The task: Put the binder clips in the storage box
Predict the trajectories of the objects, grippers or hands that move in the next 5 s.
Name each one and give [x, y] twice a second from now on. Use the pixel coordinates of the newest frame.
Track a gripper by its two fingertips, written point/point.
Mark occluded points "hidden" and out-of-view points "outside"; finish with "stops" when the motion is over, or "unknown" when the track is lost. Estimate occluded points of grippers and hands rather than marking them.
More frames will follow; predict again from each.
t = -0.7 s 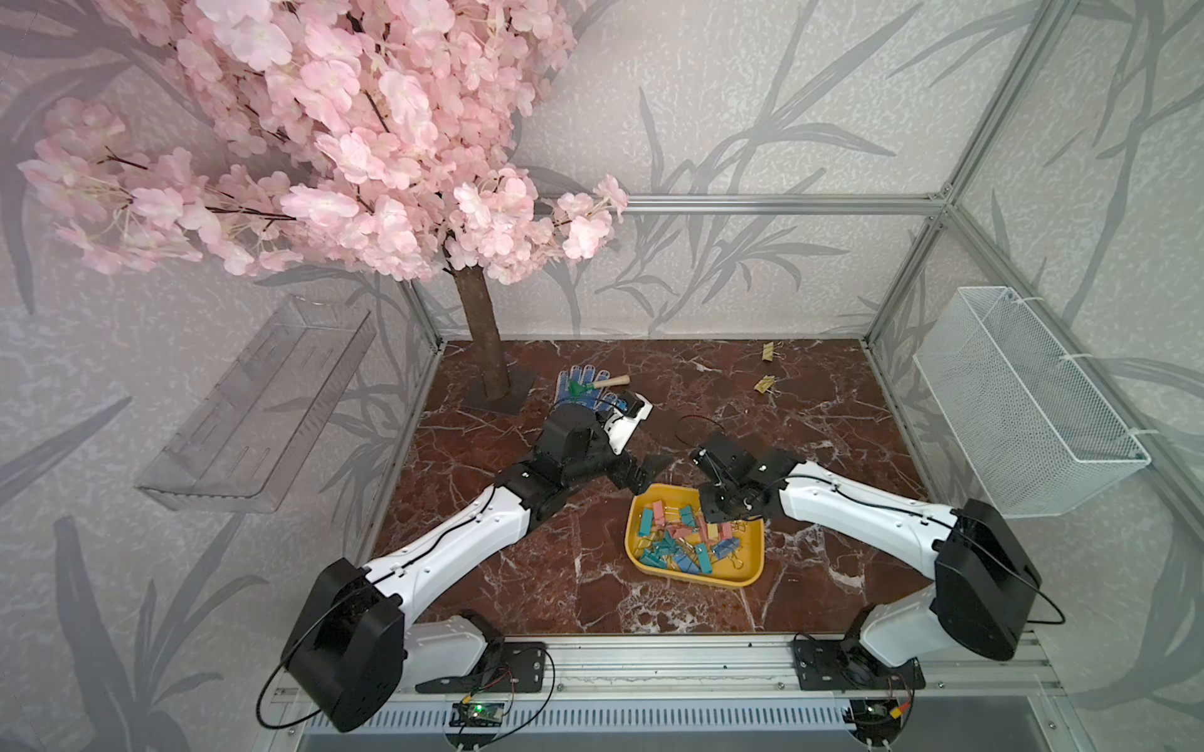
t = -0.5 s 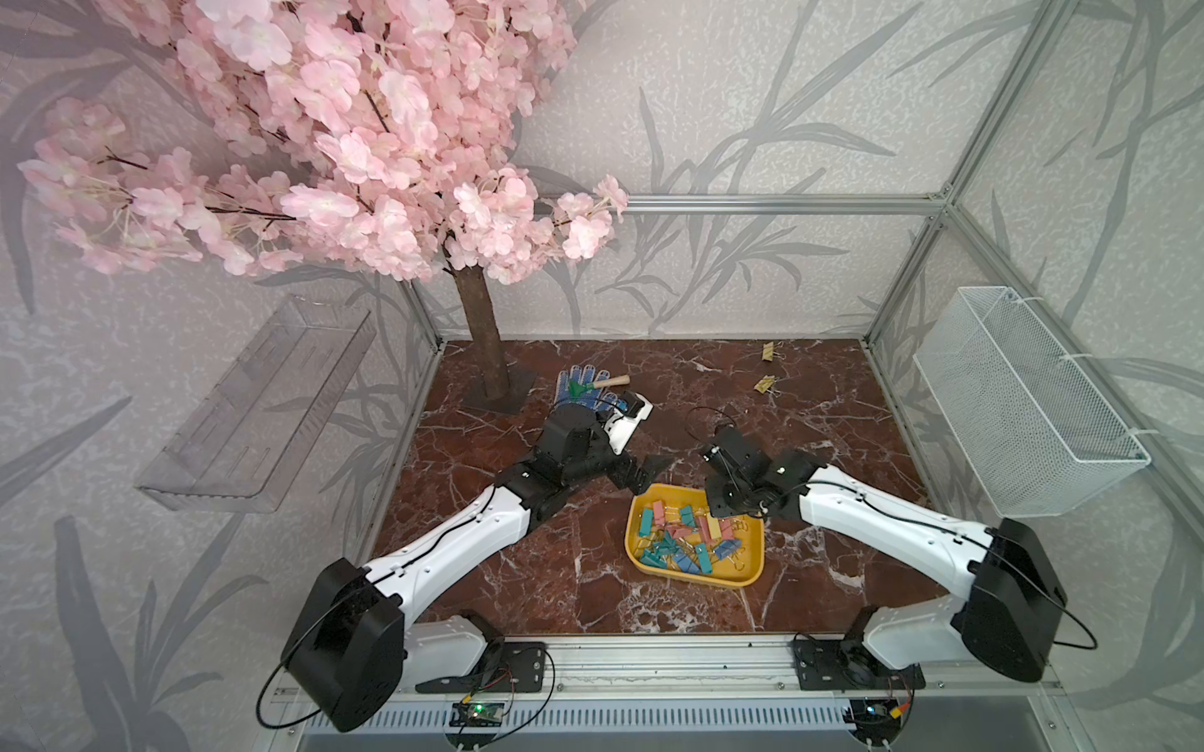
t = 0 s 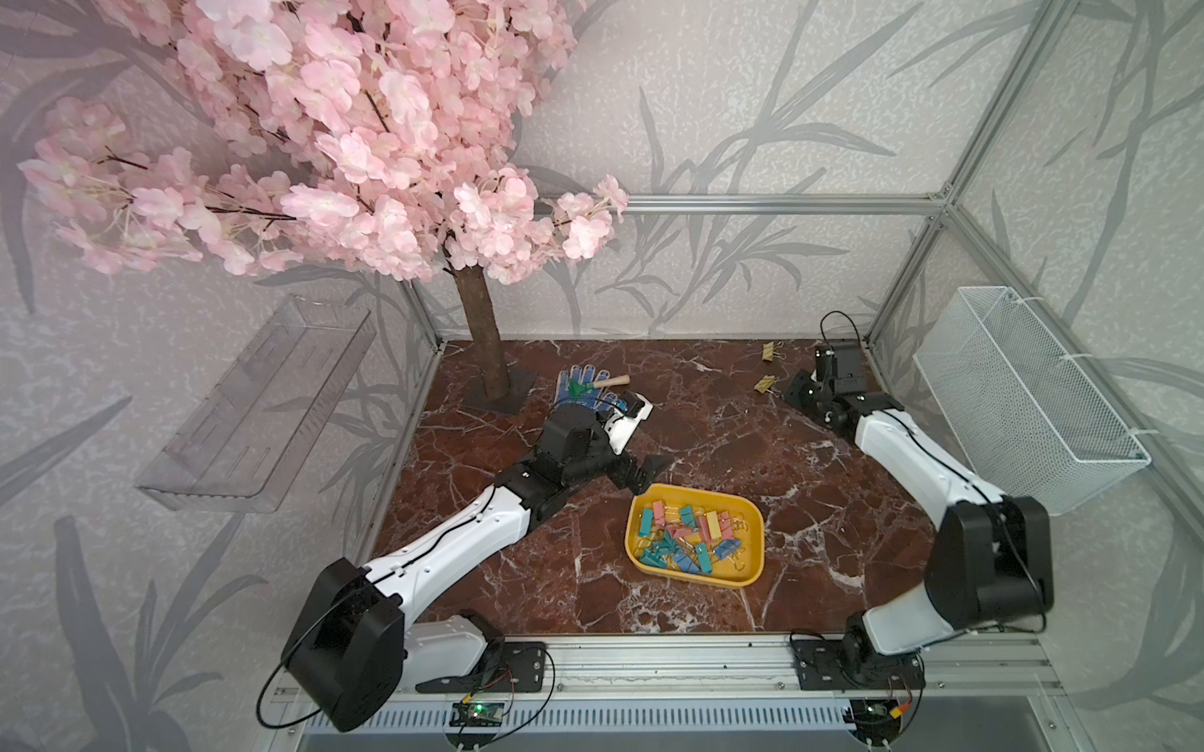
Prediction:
yellow binder clip: [764, 384] [764, 385] [764, 389] [773, 375] [752, 457] [727, 506] [714, 527] stops
robot's right gripper: [783, 386]/[797, 395] [772, 375]/[783, 387] [772, 380]/[773, 381] [785, 374]/[785, 374] [768, 449]/[768, 449] [735, 525]/[736, 525] [721, 542]/[727, 542] [733, 462]/[750, 463] [775, 369]/[791, 380] [773, 334]/[787, 345] [779, 340]/[780, 342]

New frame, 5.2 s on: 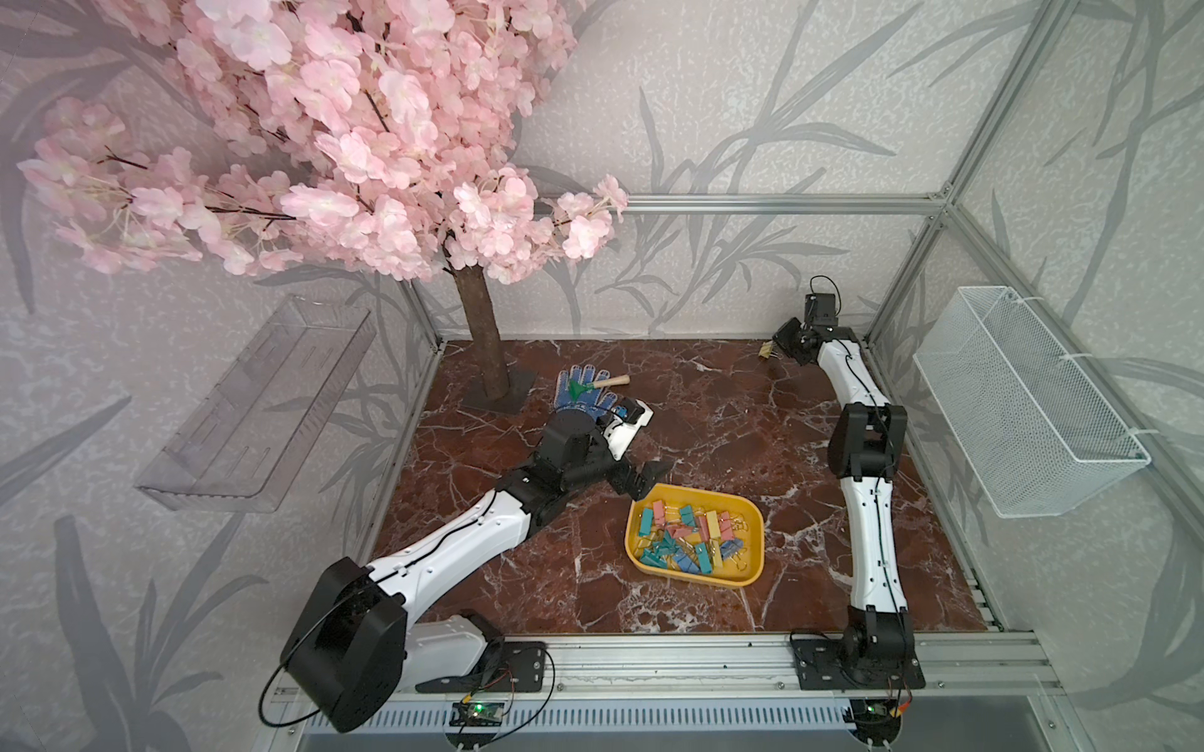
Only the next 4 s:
yellow binder clip: [766, 350] [761, 371] [758, 397] [730, 469] [711, 508] [698, 536] stops
robot's left gripper: [638, 430]/[671, 465] [636, 428]/[670, 464] [634, 423]/[668, 460] [632, 419]/[667, 457] [633, 422]/[667, 461] [628, 421]/[663, 459] [532, 421]/[585, 430] [466, 451]/[516, 444] [469, 438]/[518, 432]
robot's right gripper: [779, 341]/[779, 342] [772, 357]/[773, 358] [776, 383]/[777, 384] [743, 471]/[744, 471] [717, 513]/[718, 513] [718, 488]/[744, 489] [820, 435]/[871, 452] [806, 442]/[853, 451] [803, 435]/[850, 443]

